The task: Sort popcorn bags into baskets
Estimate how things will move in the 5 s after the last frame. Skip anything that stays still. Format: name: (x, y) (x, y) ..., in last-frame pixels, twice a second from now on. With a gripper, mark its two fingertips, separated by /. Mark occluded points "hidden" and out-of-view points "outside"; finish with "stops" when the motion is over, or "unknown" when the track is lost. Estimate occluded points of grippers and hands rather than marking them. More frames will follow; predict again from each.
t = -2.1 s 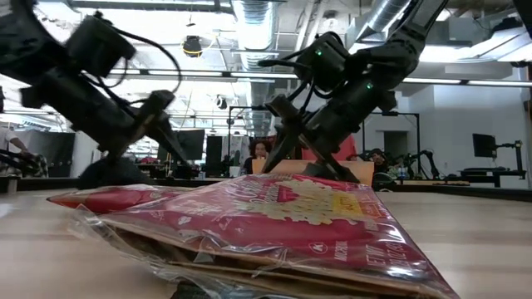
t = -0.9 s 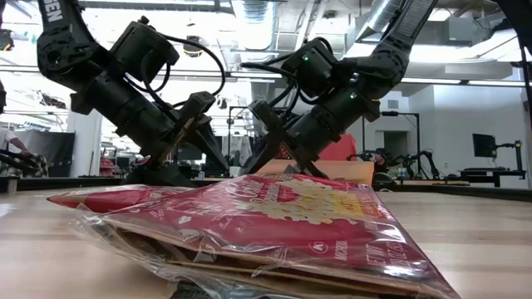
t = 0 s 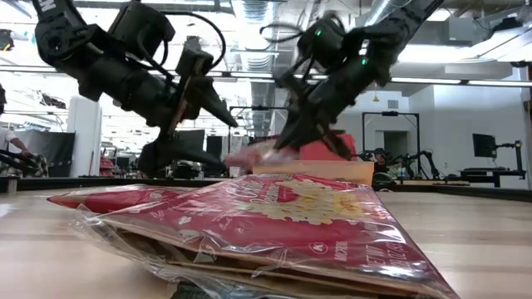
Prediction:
red popcorn bag: (260, 156) (294, 153) (327, 150) hidden hidden hidden hidden hidden hidden hidden hidden
red popcorn bag: (130, 200) (130, 200) (130, 200) (130, 200) (130, 200) (130, 200) (130, 200) (169, 201) (208, 202) (276, 201) (276, 201)
red popcorn bag: (273, 237) (273, 237) (273, 237) (273, 237) (273, 237) (273, 237) (273, 237) (313, 238) (353, 238) (359, 245) (359, 245)
robot's left gripper: (222, 160)/(238, 125) (225, 151)/(240, 116) (222, 155)/(239, 123) (220, 158)/(238, 126) (221, 157)/(236, 124) (147, 139)/(149, 71) (111, 152)/(113, 143) (88, 189)/(88, 189) (164, 212)/(164, 212) (263, 175)/(263, 175) (213, 145)/(213, 145)
robot's right gripper: (276, 149)/(277, 151) (331, 105)/(332, 107) (341, 136)/(342, 137) (338, 158)/(340, 160) (344, 142)/(354, 151) (355, 115)/(364, 123) (350, 116)/(356, 122) (345, 113)/(350, 118) (346, 113)/(350, 118) (348, 111)/(352, 118) (355, 125)/(358, 132)

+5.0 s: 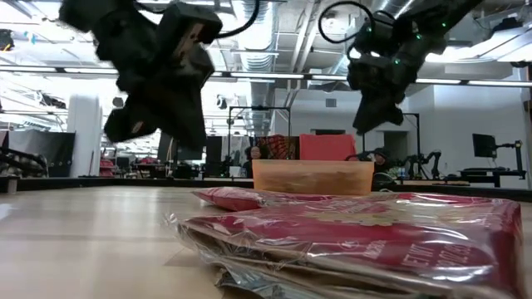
red popcorn bag: (276, 201) (277, 201) (281, 200) (292, 197) (286, 190) (287, 160) (291, 128) (290, 145) (289, 151) (288, 160) (287, 166)
robot's left gripper: (213, 145)/(213, 145) (254, 197)/(254, 197) (252, 211)/(252, 211) (255, 213)/(255, 213) (257, 212)/(257, 212) (245, 141)/(245, 141) (217, 66)/(217, 66) (217, 81)/(217, 81) (217, 81)/(217, 81) (215, 82)/(215, 82) (211, 88)/(211, 88)
robot's right gripper: (355, 125)/(358, 132) (355, 141)/(359, 153) (352, 127)/(356, 150) (322, 178)/(330, 206) (284, 182)/(291, 199) (283, 170)/(284, 172) (294, 110)/(295, 112) (287, 138)/(290, 141) (283, 152)/(286, 156) (285, 149)/(297, 158) (297, 146)/(306, 149)

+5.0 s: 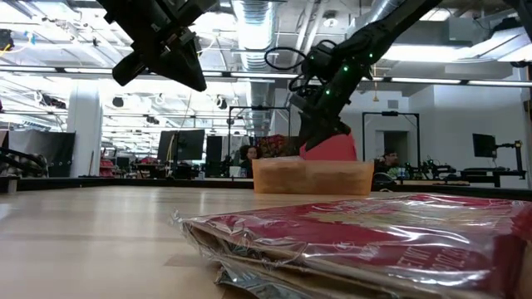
red popcorn bag: (362, 246) (362, 246) (362, 246) (362, 246) (355, 234) (343, 207) (331, 199) (328, 199) (332, 199) (344, 200) (374, 204)
robot's left gripper: (211, 88)/(211, 88) (227, 106)/(233, 95) (362, 105)/(362, 103) (390, 76)/(390, 76) (431, 251)/(431, 251) (400, 213)/(400, 213) (341, 144)/(341, 144) (314, 160)/(314, 160) (293, 185)/(293, 185) (305, 200)/(305, 200) (364, 230)/(364, 230)
robot's right gripper: (297, 146)/(306, 149) (348, 101)/(351, 106) (433, 56)/(435, 65) (516, 76)/(514, 86) outside/(530, 84) (497, 84)/(498, 94) (479, 124)/(484, 135) (459, 132)/(465, 143) (457, 133)/(464, 143) (462, 138)/(473, 155) (412, 180)/(442, 212)

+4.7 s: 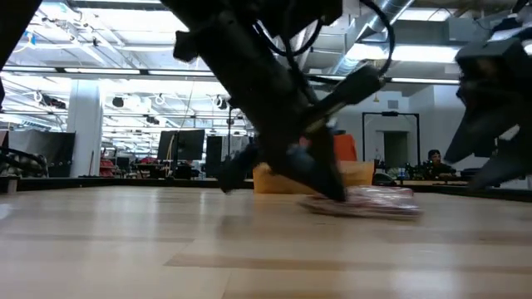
red popcorn bag: (362, 203) (381, 204) (388, 204) (375, 178) (350, 131) (341, 140) (329, 158) (327, 166) stops
robot's left gripper: (331, 216)/(331, 216) (367, 227)/(367, 227) (370, 223)/(370, 223) (335, 77)/(335, 77) outside (214, 13)/(214, 13) (202, 21)/(202, 21) (198, 9)/(198, 9) outside outside (173, 30)/(173, 30)
robot's right gripper: (449, 159)/(472, 186) (389, 188)/(419, 221) (395, 211)/(398, 213) (378, 178)/(379, 180) (358, 120)/(359, 120) (346, 131)/(347, 132) (331, 149)/(334, 152) (337, 129)/(348, 139) (374, 44)/(379, 57) (412, 5)/(406, 24) outside/(422, 19)

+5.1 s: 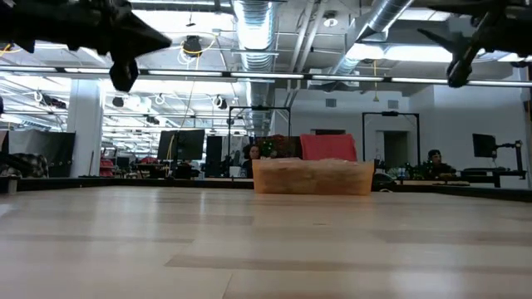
robot's left gripper: (173, 42)/(173, 42) (169, 53)/(169, 53) (160, 85)/(160, 85) (144, 69)/(144, 69) (143, 81)/(143, 81) stops
robot's right gripper: (430, 6)/(419, 29) (434, 8)/(424, 31) (422, 34)/(412, 54) (419, 42)/(410, 61) (420, 53)/(411, 71) (425, 61)/(414, 81) (416, 74)/(411, 91) stops

